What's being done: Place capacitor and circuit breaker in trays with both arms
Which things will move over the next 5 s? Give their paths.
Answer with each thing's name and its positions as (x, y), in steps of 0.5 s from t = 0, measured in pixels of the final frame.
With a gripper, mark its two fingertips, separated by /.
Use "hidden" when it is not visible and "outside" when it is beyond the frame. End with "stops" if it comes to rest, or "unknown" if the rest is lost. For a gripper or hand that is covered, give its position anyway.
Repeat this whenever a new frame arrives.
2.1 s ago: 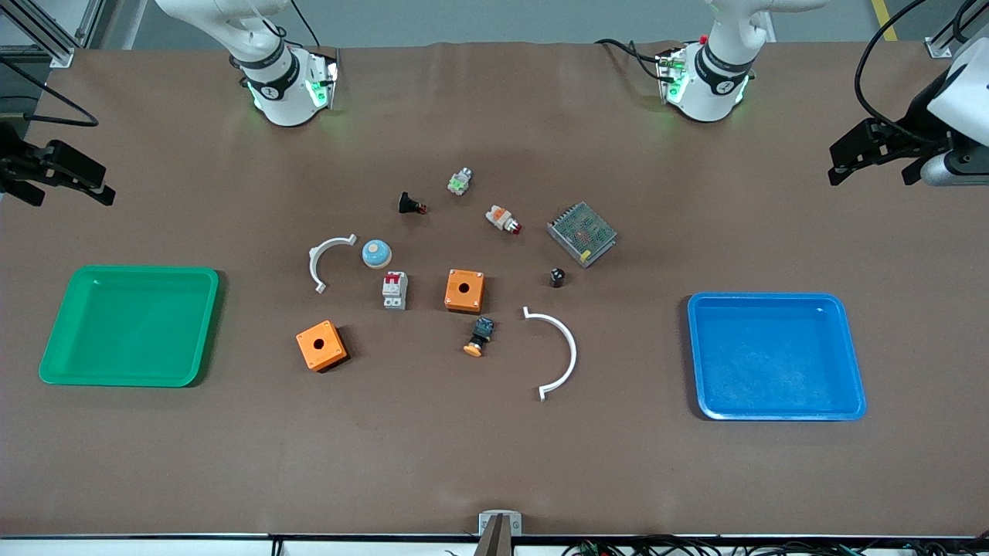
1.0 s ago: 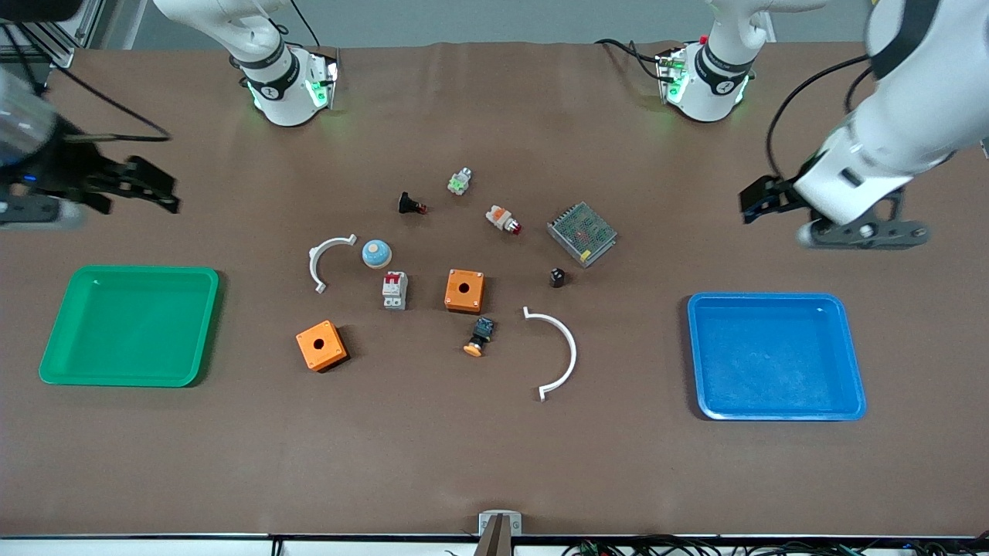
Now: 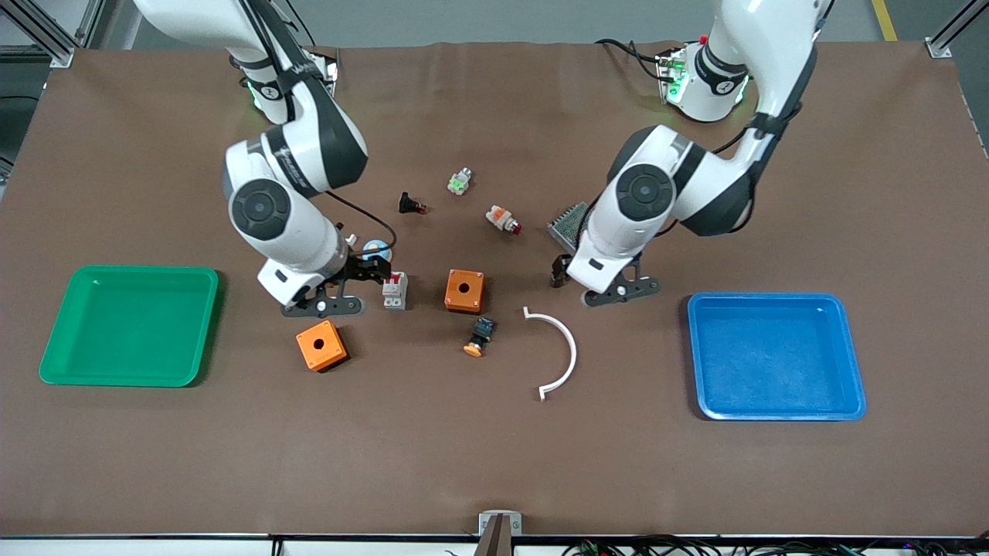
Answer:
white circuit breaker with red switches: (394, 290) (394, 290) (394, 290) (392, 290) (374, 288) (356, 285) (255, 275) (140, 281) (105, 306) (119, 325) (121, 330)
small black cylindrical capacitor: (556, 278) hidden hidden hidden hidden hidden (573, 291) (650, 302) (721, 319) (769, 336) (792, 341)
robot's left gripper: (567, 276)/(610, 267) (550, 277)/(583, 268) (544, 277)/(570, 269) (547, 277)/(565, 272) (547, 282)/(564, 277) (549, 283)/(562, 279) (581, 298)/(596, 293) (658, 311)/(674, 306) (725, 325)/(742, 320) (765, 341)/(781, 337) (790, 347)/(806, 346)
robot's right gripper: (333, 282)/(380, 279) (361, 285)/(404, 282) (369, 289)/(410, 286) (375, 290)/(412, 287) (386, 290)/(403, 288) (375, 283)/(393, 283) (240, 272)/(260, 275) (115, 275)/(136, 277) (88, 307)/(108, 307) (100, 324)/(119, 324) (102, 330)/(120, 330)

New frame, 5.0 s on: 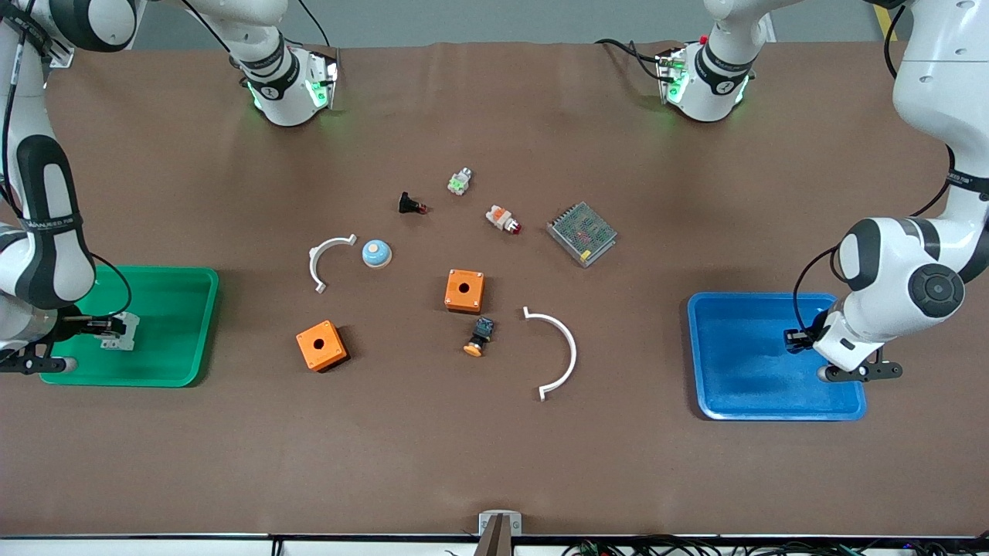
robot's left gripper: (790, 347)/(806, 346) (785, 348)/(800, 347) (788, 358)/(831, 355) (821, 340)/(878, 338) (854, 284)/(920, 280) (878, 235)/(952, 228) (872, 219)/(943, 214) (855, 210)/(927, 206) (855, 196)/(926, 192) (852, 195)/(922, 191) (846, 187)/(915, 182)
robot's right gripper: (102, 330)/(120, 330) (101, 332)/(126, 332) (72, 319)/(117, 320) (83, 275)/(135, 279) (62, 216)/(122, 220) (19, 206)/(86, 211) stops

